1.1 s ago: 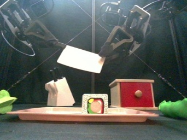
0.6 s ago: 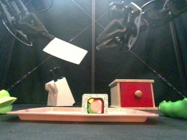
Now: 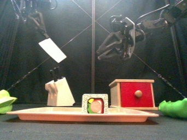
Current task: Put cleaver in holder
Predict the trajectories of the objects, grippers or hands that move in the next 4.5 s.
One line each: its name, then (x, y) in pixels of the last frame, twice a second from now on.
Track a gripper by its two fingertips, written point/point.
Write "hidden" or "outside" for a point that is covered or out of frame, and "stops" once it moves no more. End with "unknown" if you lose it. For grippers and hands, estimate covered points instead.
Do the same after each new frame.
white cleaver with black handle: (51, 49) (47, 51) (46, 58) (45, 64) (44, 69) (45, 70) (45, 72) (47, 75) (50, 78) (52, 81)
left gripper: (46, 33)/(44, 34) (42, 37)/(40, 38) (42, 43)/(40, 44) (42, 50)/(40, 51) (42, 55)/(40, 56) (43, 56)/(41, 57) (43, 58)/(41, 59) (45, 60)/(43, 62) (49, 64)/(46, 65) (51, 67)/(49, 68)
right gripper: (97, 52)/(98, 58) (97, 54)/(98, 60) (97, 55)/(99, 61) (98, 57)/(99, 62) (98, 58)/(99, 63) stops

